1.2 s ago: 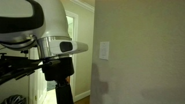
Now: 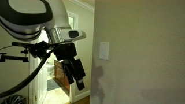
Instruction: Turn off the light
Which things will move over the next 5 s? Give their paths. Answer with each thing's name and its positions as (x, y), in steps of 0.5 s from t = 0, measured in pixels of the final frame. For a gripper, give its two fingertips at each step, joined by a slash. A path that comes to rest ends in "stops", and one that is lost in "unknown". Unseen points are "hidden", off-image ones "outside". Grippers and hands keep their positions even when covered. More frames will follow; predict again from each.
gripper: (81, 89)/(72, 84) (90, 70)/(81, 68) (95, 58)/(91, 58) (99, 57)/(99, 57) (103, 53)/(102, 53) (105, 52)/(105, 52) (106, 53)/(106, 53) (106, 53)/(106, 53) (106, 54)/(106, 54) (105, 54)/(105, 54) (104, 54)/(103, 54)

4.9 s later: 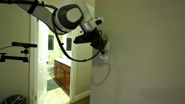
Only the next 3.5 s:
gripper: (104, 54)/(104, 54) (104, 53)/(104, 53) (104, 53)/(104, 53) (105, 53)/(105, 53) (105, 53)/(105, 53) (106, 56)/(105, 56) (98, 66)/(96, 66) (85, 85)/(78, 82)

